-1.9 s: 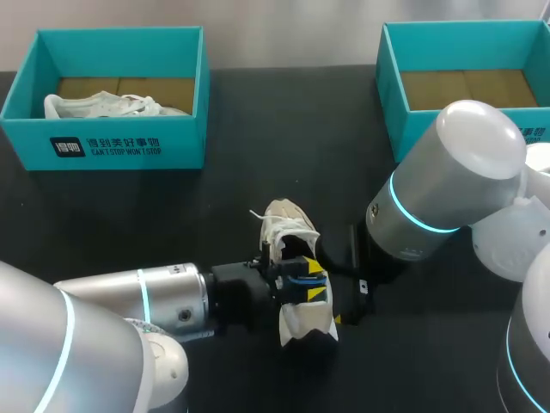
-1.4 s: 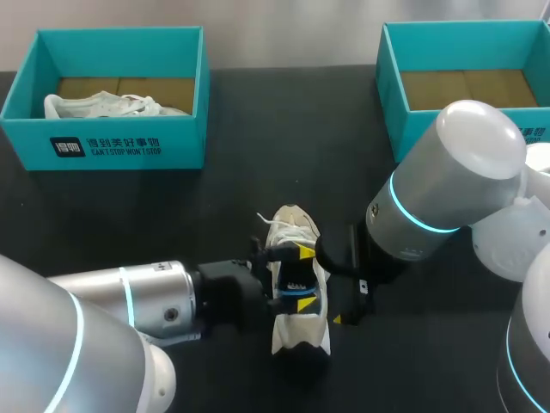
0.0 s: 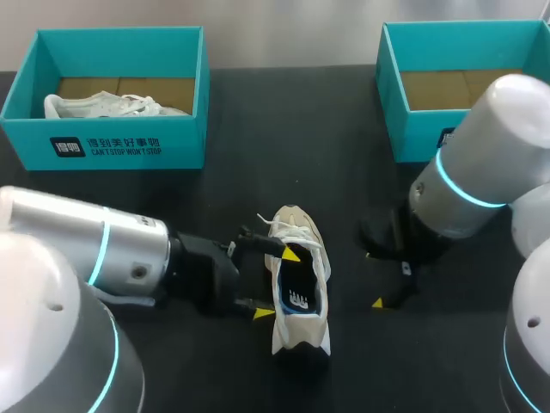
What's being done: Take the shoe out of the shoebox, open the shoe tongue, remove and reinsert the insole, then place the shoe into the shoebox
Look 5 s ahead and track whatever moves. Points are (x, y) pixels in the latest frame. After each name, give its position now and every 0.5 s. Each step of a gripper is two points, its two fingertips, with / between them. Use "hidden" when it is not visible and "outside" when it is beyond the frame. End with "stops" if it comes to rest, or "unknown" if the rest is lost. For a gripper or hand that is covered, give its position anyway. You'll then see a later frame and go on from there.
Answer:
robot's left gripper: (295, 266)/(274, 311) (279, 270)/(250, 307) (247, 275)/(222, 291) (207, 264)/(205, 265) (209, 258)/(208, 258) (253, 274)/(252, 273) (270, 281)/(269, 281) (281, 304)/(280, 304) (293, 312)/(292, 312) (289, 306)/(288, 306) (282, 318)/(281, 318)
robot's right gripper: (378, 309)/(372, 265) (406, 300)/(397, 255) (411, 298)/(403, 253) (451, 293)/(441, 248) (456, 294)/(446, 248) stops

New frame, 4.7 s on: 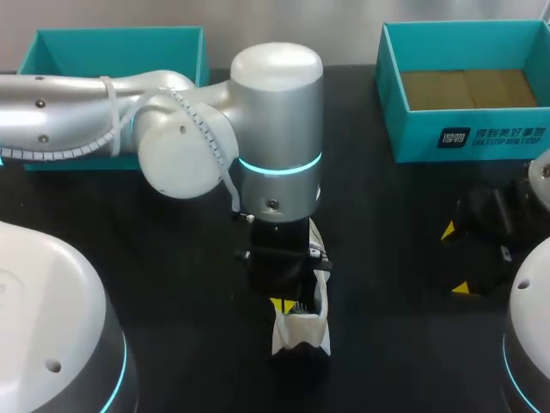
robot's left gripper: (285, 313)/(284, 313) (287, 319)/(286, 319) (293, 314)/(292, 314) (295, 327)/(294, 327) (308, 323)/(307, 323) (314, 335)/(313, 335) (310, 321)/(309, 321) (301, 325)/(300, 325) (314, 318)/(313, 318) (302, 318)/(301, 318) (306, 318)/(305, 318)

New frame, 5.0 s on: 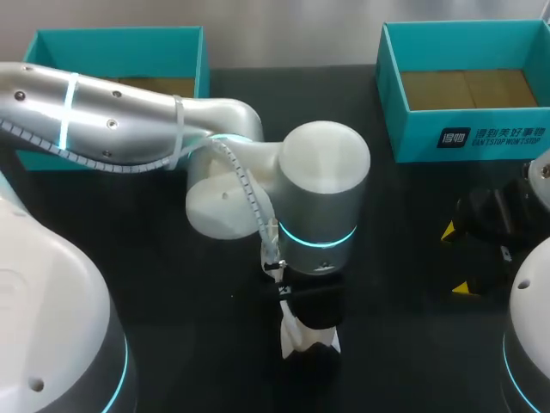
robot's left gripper: (306, 318)/(305, 318) (302, 295)/(301, 295) (304, 290)/(292, 295) (325, 286)/(280, 301) (330, 282)/(283, 298) (331, 285)/(283, 300) (325, 277)/(279, 295) (327, 266)/(280, 282) (321, 255)/(273, 269) (312, 229)/(265, 244) (299, 190)/(264, 200)

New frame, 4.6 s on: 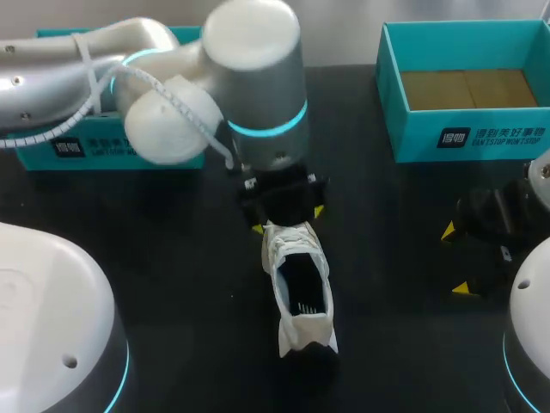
robot's left gripper: (310, 218)/(263, 233) (295, 189)/(267, 197) (288, 198)/(275, 201) (294, 227)/(280, 230) (299, 256)/(286, 257) (304, 277)/(292, 278) (304, 258)/(293, 259) (308, 267)/(297, 268) (310, 277)/(299, 278) (304, 254)/(291, 256) (314, 274)/(301, 275)

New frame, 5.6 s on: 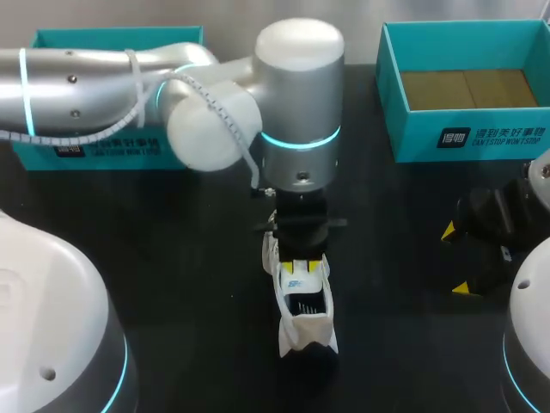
robot's left gripper: (306, 274)/(292, 275) (314, 285)/(297, 287) (312, 271)/(266, 285) (307, 264)/(259, 289) (298, 277)/(263, 316) (288, 279)/(270, 324) (283, 296)/(282, 350) (290, 308)/(293, 363) (301, 311)/(307, 364) (310, 306)/(317, 357) (314, 313)/(322, 363)

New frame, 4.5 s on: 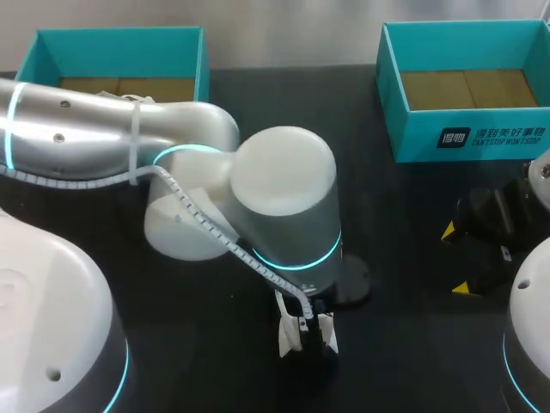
white and beige sneaker: (299, 281) (299, 281) (299, 281) (299, 281) (300, 278) (297, 256) (287, 204) (268, 144) (256, 116) (216, 75) (169, 29)
robot's left gripper: (310, 306)/(317, 357) (314, 313)/(322, 363) (311, 324)/(319, 373) (313, 332)/(321, 375) (315, 349)/(317, 359) (314, 338)/(316, 348) (291, 276)/(291, 285) (264, 212)/(263, 221) (250, 188)/(249, 198) (223, 130)/(222, 139) (156, 77)/(155, 85)

